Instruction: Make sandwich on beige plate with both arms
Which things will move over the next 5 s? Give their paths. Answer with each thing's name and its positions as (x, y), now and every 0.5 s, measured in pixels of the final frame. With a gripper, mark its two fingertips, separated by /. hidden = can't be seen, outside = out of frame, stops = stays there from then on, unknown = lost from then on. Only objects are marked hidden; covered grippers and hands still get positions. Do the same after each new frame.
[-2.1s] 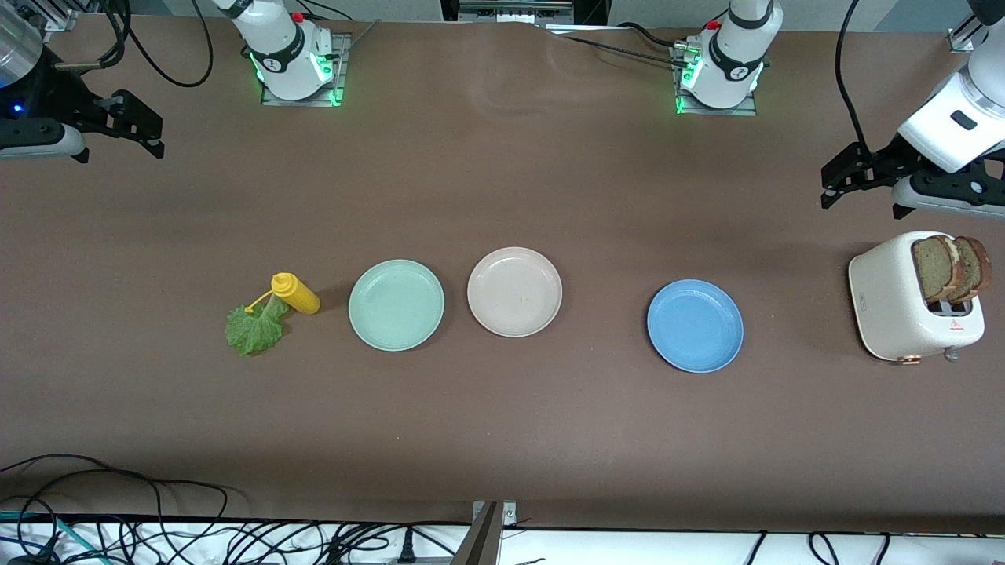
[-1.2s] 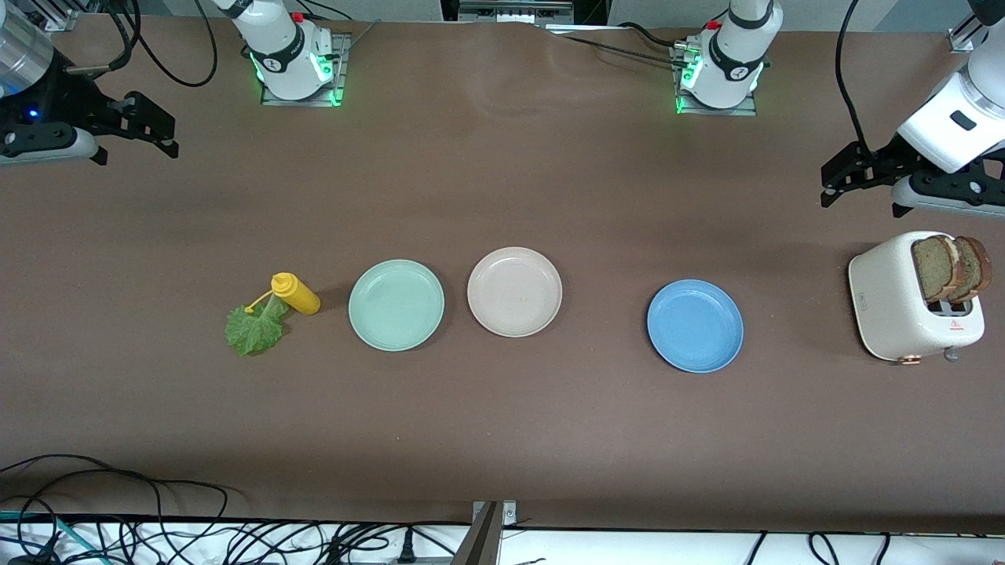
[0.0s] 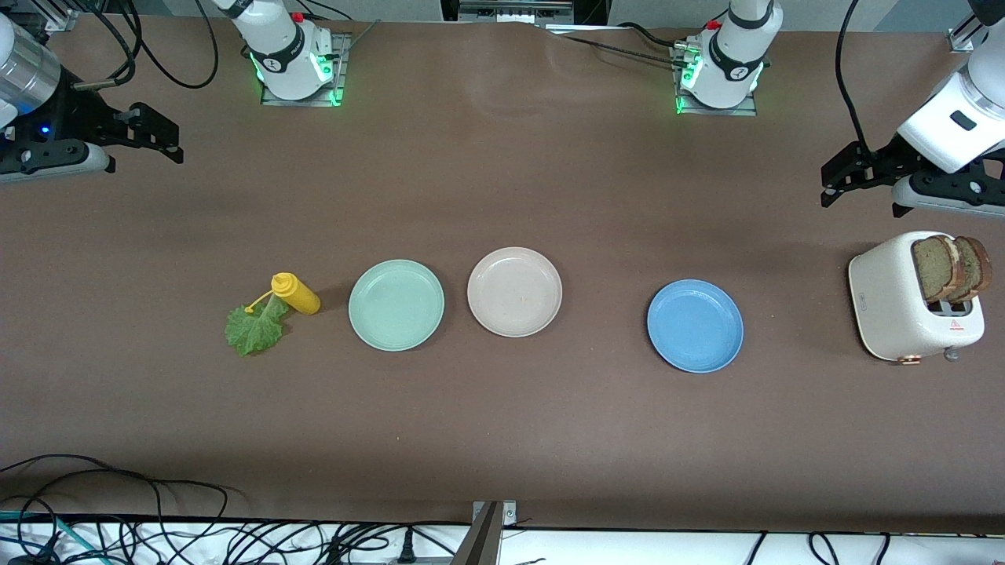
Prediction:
robot's left gripper: (825, 201)/(890, 211) (825, 201)/(890, 211) (825, 201)/(890, 211) (825, 201)/(890, 211) (825, 201)/(890, 211) (825, 201)/(890, 211) (825, 201)/(890, 211) (825, 201)/(891, 211) (830, 200)/(895, 209) (861, 206)/(924, 209) (920, 241)/(979, 244)

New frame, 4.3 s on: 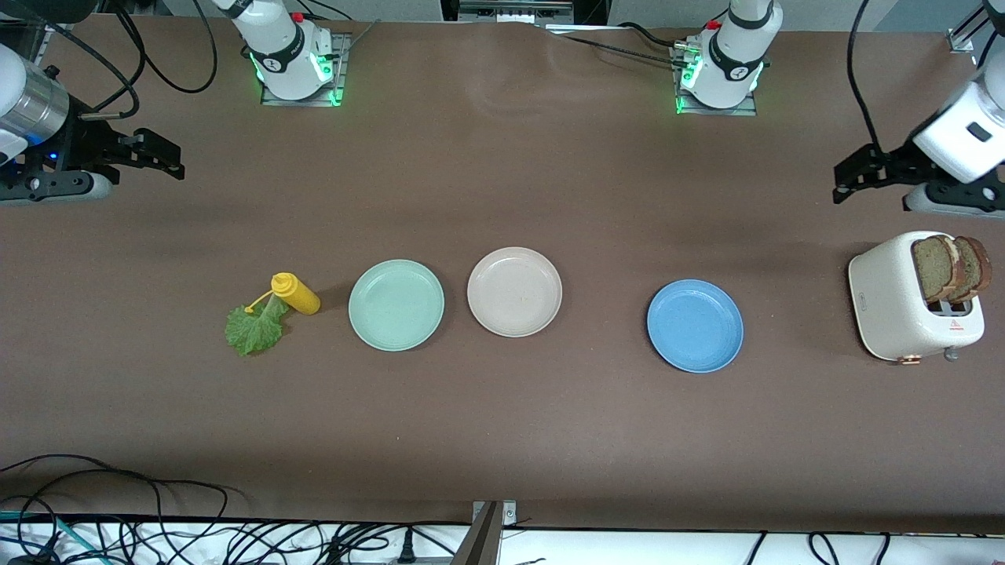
slice of brown bread: (937, 268) (937, 268) (937, 268) (937, 268) (937, 268) (938, 268) (943, 271) (943, 277) (836, 285) (689, 277) (603, 279)
robot's left gripper: (837, 197)/(901, 205) (907, 229)/(966, 231) (933, 257)/(990, 262) (922, 263)/(976, 269) (915, 258)/(966, 263) (926, 257)/(945, 259) (948, 262)/(956, 263) (967, 255)/(974, 257) (872, 261)/(877, 264) (696, 257)/(700, 259) (588, 264)/(591, 266)
robot's right gripper: (119, 179)/(179, 174) (122, 181)/(181, 177) (127, 187)/(184, 183) (131, 197)/(188, 194) (132, 199)/(188, 196) (132, 199)/(187, 196) (123, 200)/(178, 198) (125, 216)/(177, 217) (149, 255)/(197, 257) (171, 274)/(216, 276) (198, 290)/(238, 293)

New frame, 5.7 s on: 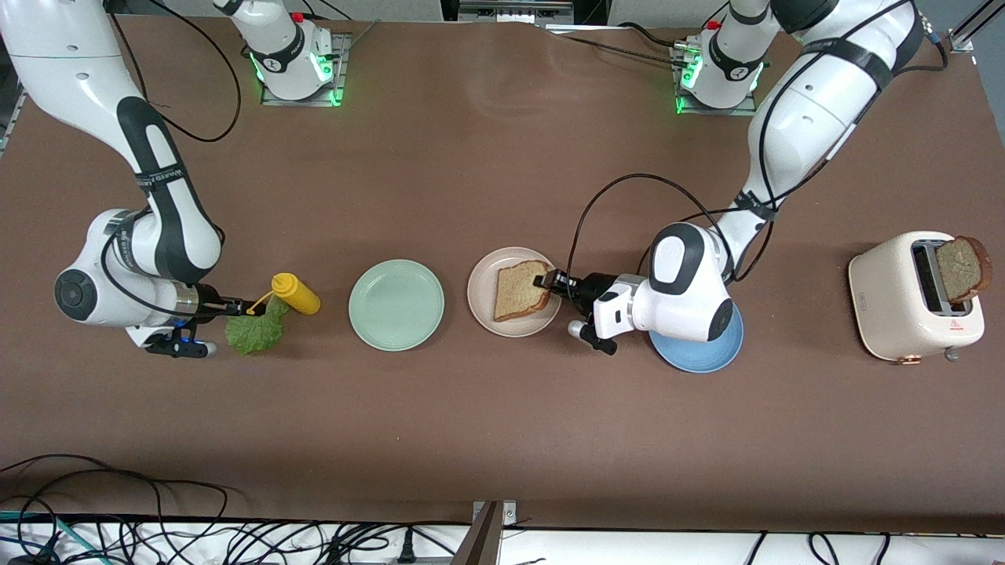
green lettuce leaf: (256, 326) (256, 326) (256, 326) (245, 323) (217, 309) (208, 284) (226, 259) (324, 258) (427, 273) (500, 288) (519, 291)
robot's left gripper: (535, 279)/(538, 281) (527, 281)/(529, 283) (526, 280)/(531, 284) (548, 287)/(566, 305) (598, 305)/(622, 330) (646, 301)/(678, 330) (700, 299)/(746, 326) (764, 289)/(824, 308) (817, 270)/(883, 283) (820, 234)/(884, 244) (822, 232)/(886, 243)
robot's right gripper: (223, 305)/(260, 309) (227, 313)/(263, 317) (239, 318)/(260, 321) (243, 318)/(248, 318) (207, 300)/(209, 300) (181, 269)/(184, 269) (217, 250)/(220, 250) (317, 248)/(320, 248) (419, 262)/(422, 263) (492, 277)/(495, 277) (515, 277)/(517, 278)

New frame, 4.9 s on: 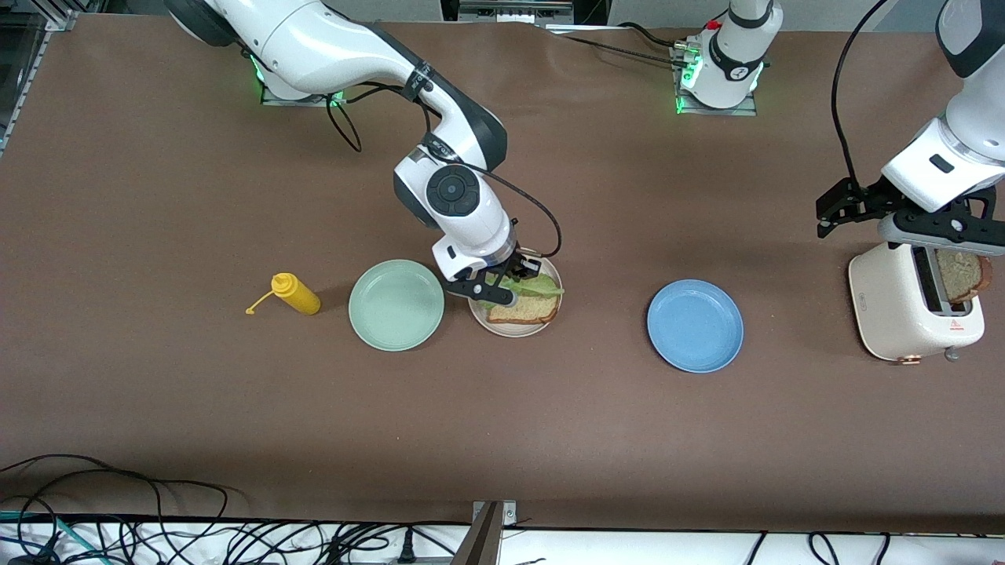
green lettuce leaf: (520, 290) (514, 296) (509, 295) (503, 281) (501, 274) stops
robot's left gripper: (821, 232)/(886, 243) (824, 233)/(889, 243) (827, 233)/(891, 243) (827, 233)/(892, 243) (828, 233)/(892, 243) (834, 234)/(899, 243) (911, 244)/(976, 249) (972, 257)/outside (983, 264)/outside (968, 267)/outside (966, 269)/(979, 270)
robot's right gripper: (514, 277)/(516, 278) (508, 284)/(511, 284) (494, 279)/(526, 286) (480, 272)/(522, 284) (425, 273)/(470, 288) (360, 262)/(410, 274) (299, 257)/(353, 263) (248, 234)/(305, 231) (236, 247)/(291, 235) (215, 269)/(266, 251) (209, 277)/(257, 257)

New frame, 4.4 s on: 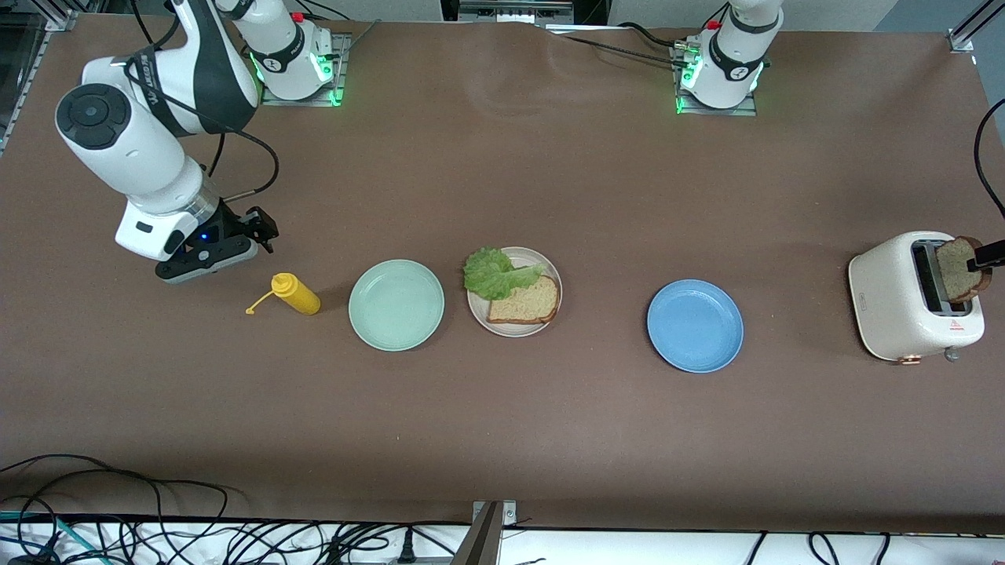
slice of brown bread: (963, 270) (963, 270) (963, 270) (964, 270) (976, 264) (952, 271) (908, 281) (895, 282) (885, 283) (876, 283) (872, 280)
robot's left gripper: (971, 267)/outside (964, 269)/(982, 270) (971, 269)/(975, 269) (975, 269)/(979, 270) outside (985, 260)/(990, 261) (917, 274)/(922, 276) (916, 275)/(922, 276) (908, 276)/(913, 277) (884, 271)/(889, 272) (884, 269)/(889, 270)
robot's right gripper: (214, 267)/(266, 250) (211, 277)/(259, 257) (216, 279)/(260, 256) (224, 279)/(263, 252) (236, 286)/(272, 258) (242, 286)/(277, 260) (250, 286)/(283, 260) (268, 288)/(299, 261) stops

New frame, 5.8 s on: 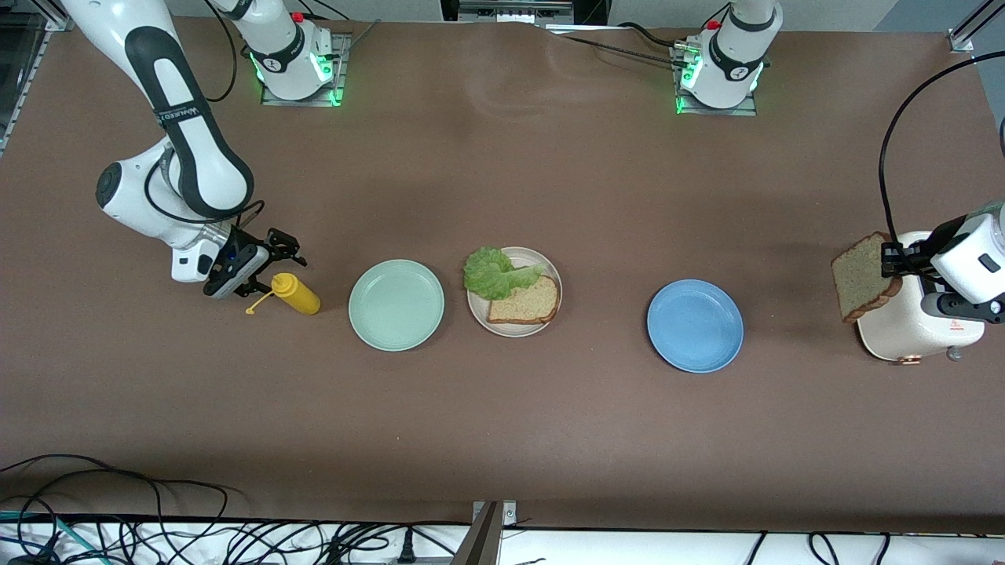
robot's right gripper: (271, 292)/(302, 264) (263, 296)/(292, 267) (263, 299)/(290, 268) (265, 299)/(292, 268) (265, 301)/(290, 267) (264, 297)/(282, 261) (269, 301)/(285, 264) (272, 305)/(286, 267) (281, 307)/(293, 267) (286, 312)/(297, 272) (291, 318)/(303, 278)

